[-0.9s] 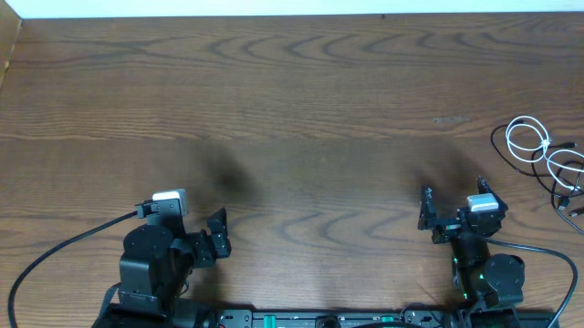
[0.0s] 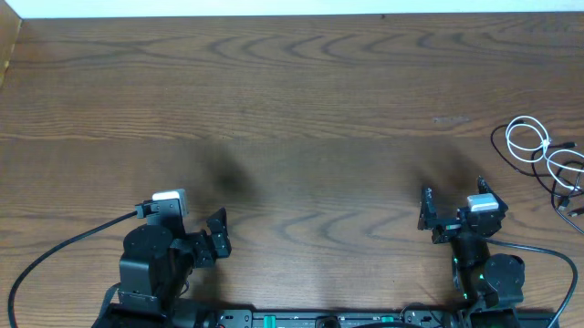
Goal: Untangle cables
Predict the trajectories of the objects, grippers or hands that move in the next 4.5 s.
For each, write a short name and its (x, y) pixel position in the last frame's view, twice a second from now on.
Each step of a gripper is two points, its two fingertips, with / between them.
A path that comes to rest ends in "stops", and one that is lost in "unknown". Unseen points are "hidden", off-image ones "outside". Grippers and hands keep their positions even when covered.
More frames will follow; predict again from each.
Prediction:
robot's left gripper: (175, 214)/(223, 210) (172, 205)/(221, 203) (172, 183)/(221, 186) (179, 181)/(226, 186) stops

